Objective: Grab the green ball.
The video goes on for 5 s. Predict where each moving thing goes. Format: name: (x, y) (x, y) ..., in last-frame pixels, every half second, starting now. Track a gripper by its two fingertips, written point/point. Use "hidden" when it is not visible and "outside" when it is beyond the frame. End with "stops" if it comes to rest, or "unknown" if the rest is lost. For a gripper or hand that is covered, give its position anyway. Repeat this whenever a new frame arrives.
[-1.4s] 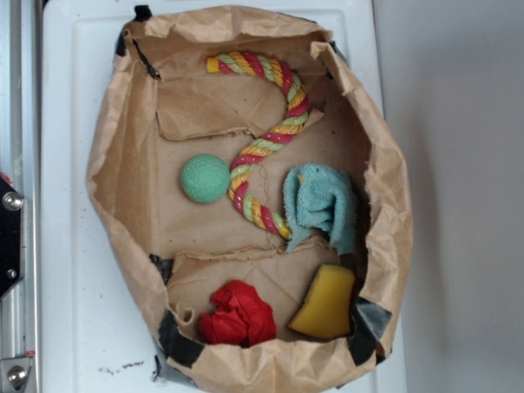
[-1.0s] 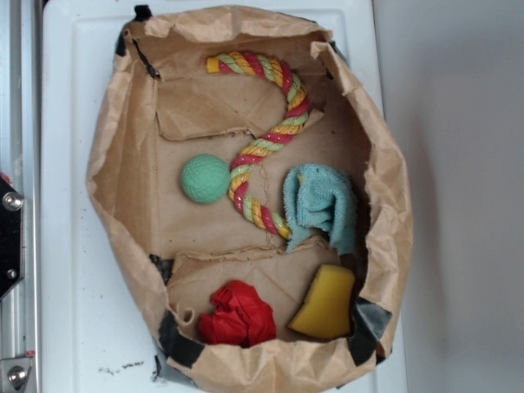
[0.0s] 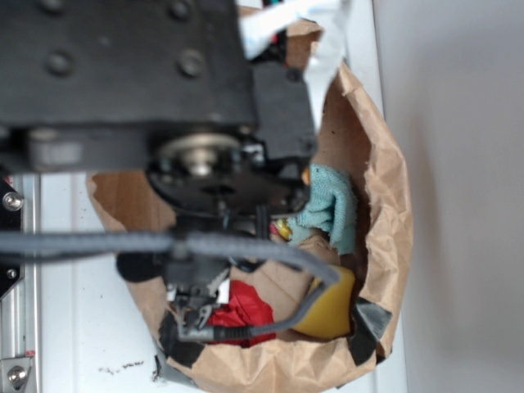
green ball: hidden hidden (205, 179) (205, 179) (205, 179) (204, 178) (203, 175) (203, 173) (202, 172) (192, 170) (187, 163)
black robot gripper: (196, 282)/(215, 123) (207, 282)/(227, 132) (221, 277)/(234, 135) (214, 247)/(225, 132) (211, 229)/(215, 127) (210, 231)/(217, 131) (205, 229)/(214, 133) (204, 220)/(210, 139) (207, 204)/(203, 144) (199, 199)/(189, 143) (196, 196)/(180, 131)

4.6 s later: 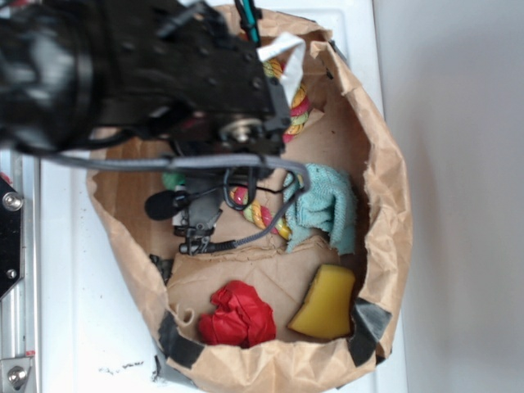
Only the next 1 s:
green ball: (189, 170) (186, 161) (206, 151)
black robot gripper: (196, 200)/(185, 142) (196, 195)/(179, 129) (221, 188)/(192, 116)

